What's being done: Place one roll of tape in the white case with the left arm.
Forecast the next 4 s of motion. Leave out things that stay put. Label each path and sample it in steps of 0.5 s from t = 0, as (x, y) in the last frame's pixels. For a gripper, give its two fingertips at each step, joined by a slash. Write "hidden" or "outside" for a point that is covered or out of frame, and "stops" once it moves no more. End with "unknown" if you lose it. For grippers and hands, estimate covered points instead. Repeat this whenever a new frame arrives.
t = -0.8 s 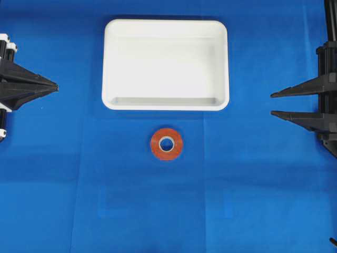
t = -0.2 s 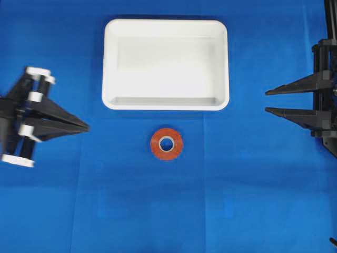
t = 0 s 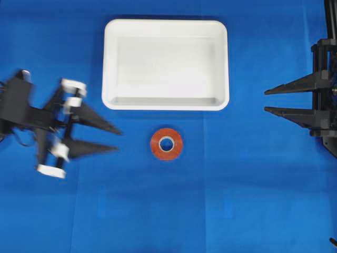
red tape roll: (166, 144) (166, 144) (166, 144) (166, 145) (167, 133) (167, 89) (166, 66) (166, 68) (166, 70)
robot's left gripper: (116, 133)/(112, 148) (166, 143)/(161, 179) (166, 143)/(164, 175) (163, 145)/(162, 166) (163, 152)/(161, 164) (171, 84)/(171, 96) (168, 73)/(169, 84) (163, 61)/(166, 85) (144, 60)/(146, 88)
robot's right gripper: (272, 90)/(272, 90) (270, 90)/(270, 90) (269, 90)/(269, 90) (266, 92)/(266, 92) (265, 92)/(265, 92) (263, 93)/(263, 93) stops

